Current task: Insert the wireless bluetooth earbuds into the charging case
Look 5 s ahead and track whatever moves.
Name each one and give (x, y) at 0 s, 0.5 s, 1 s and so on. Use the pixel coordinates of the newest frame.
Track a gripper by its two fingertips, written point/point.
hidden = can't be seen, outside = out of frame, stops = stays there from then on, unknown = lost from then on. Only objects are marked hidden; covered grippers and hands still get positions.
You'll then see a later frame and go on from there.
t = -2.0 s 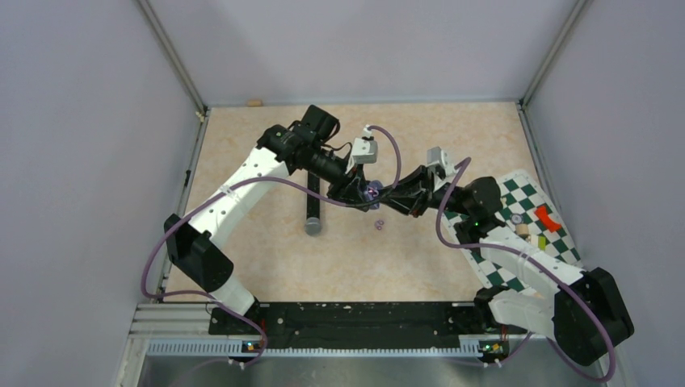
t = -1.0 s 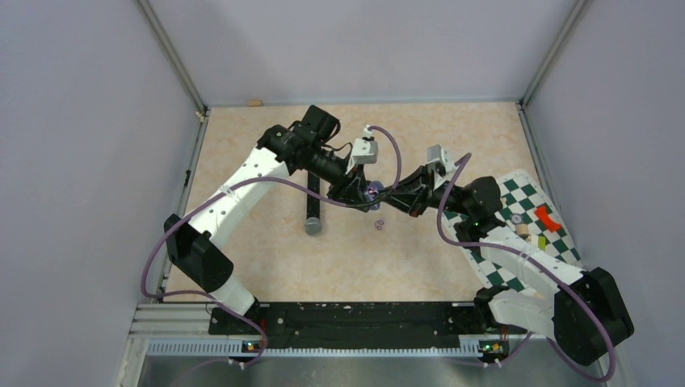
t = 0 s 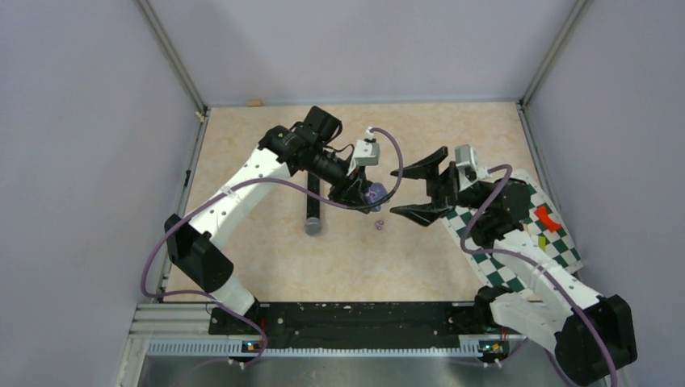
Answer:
purple earbud: (379, 223) (379, 223) hidden (378, 226) (379, 224) (389, 216) (407, 209) (425, 202) hidden hidden hidden
robot's right gripper: (392, 205)/(392, 172) (398, 169)/(411, 148) (376, 225)/(382, 208) (372, 220)/(380, 205) (377, 222)/(383, 211) (387, 209)/(388, 207) (424, 189)/(426, 188) (423, 196)/(432, 193) (416, 199)/(427, 196) (411, 204)/(419, 201) (406, 206)/(414, 204)

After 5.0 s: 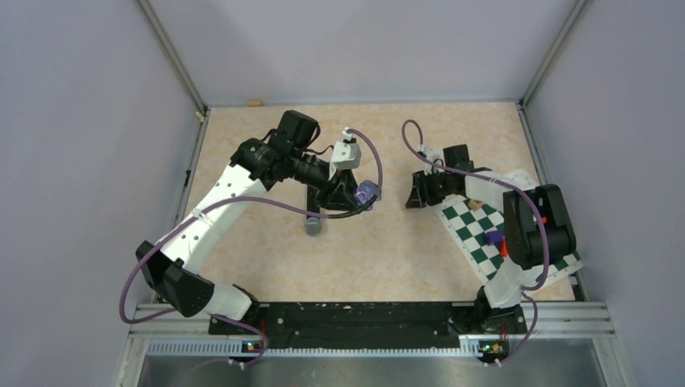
purple earbud: hidden hidden (404, 202) (404, 202) (404, 202) (404, 202) (402, 203) (401, 204) (398, 204) (397, 199) (405, 179)
robot's right gripper: (406, 206)/(413, 204) (395, 213)/(402, 210) (395, 194)/(399, 192) (407, 195)/(410, 194) (411, 200)/(413, 200) (408, 201)/(411, 200) (406, 202)/(409, 202) (404, 203)/(406, 203) (401, 204)/(401, 204) (401, 198)/(401, 198) (410, 173)/(410, 173)

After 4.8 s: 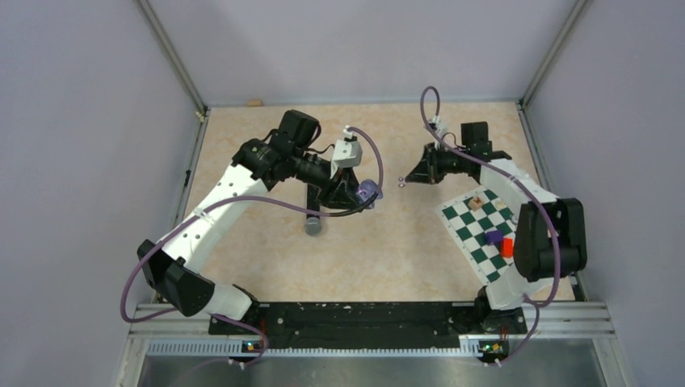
purple earbud: (401, 182) (411, 174) (402, 184) (394, 193) (388, 199) (387, 199) (386, 199) stops
robot's right gripper: (406, 179)/(406, 179) (416, 171)/(417, 170) (402, 186)/(402, 185) (399, 191)/(399, 190) (391, 198)/(391, 197) (390, 198)/(390, 197) (390, 199)/(391, 199) (387, 200)/(388, 199) (385, 201)/(385, 200) (385, 203)/(385, 202) (386, 212)/(387, 197)

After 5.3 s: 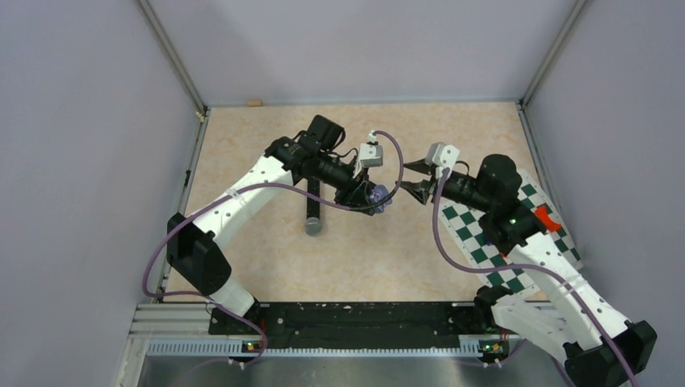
purple charging case: (380, 198) (380, 198) (377, 200) (383, 198) (403, 216) (399, 218) (394, 221) (381, 225) (369, 230) stops
robot's left gripper: (374, 205)/(374, 213) (375, 205)/(374, 213) (374, 206)/(373, 214) (379, 197)/(381, 204) (398, 221)/(401, 225) (394, 230)/(398, 235) (387, 226)/(391, 232) (379, 220)/(390, 237) (376, 216)/(387, 236) (350, 167)/(360, 194) (234, 158)/(269, 175)
robot's right gripper: (396, 180)/(403, 165) (390, 183)/(397, 169) (390, 216)/(390, 197) (453, 132)/(494, 126) (472, 124)/(515, 127) (469, 126)/(511, 128) (467, 127)/(509, 129) (467, 128)/(509, 129) (467, 128)/(509, 129) (439, 139)/(478, 123) (468, 166)/(512, 151)

